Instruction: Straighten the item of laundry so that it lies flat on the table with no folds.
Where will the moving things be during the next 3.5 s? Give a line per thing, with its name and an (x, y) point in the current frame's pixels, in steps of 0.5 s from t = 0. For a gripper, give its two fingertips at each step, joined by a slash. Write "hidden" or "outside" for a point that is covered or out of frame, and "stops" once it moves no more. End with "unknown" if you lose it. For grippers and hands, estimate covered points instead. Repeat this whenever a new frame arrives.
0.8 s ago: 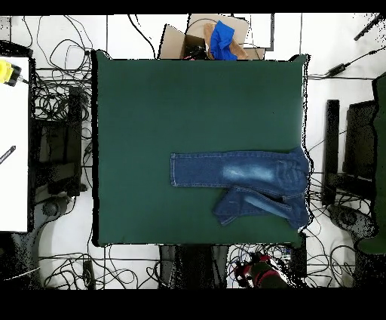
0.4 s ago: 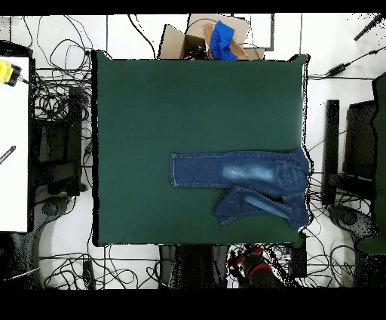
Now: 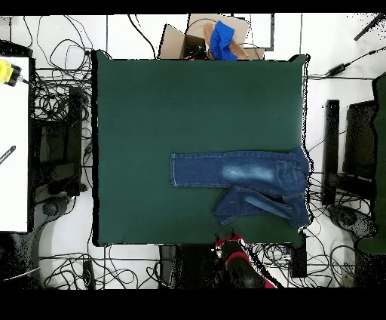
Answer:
gripper: (216, 232)/(226, 229) (206, 223)/(215, 219) (204, 220)/(214, 216) (204, 219)/(214, 216) (204, 220)/(214, 216) (205, 218)/(214, 214) (199, 206)/(209, 203) (190, 194)/(201, 192)

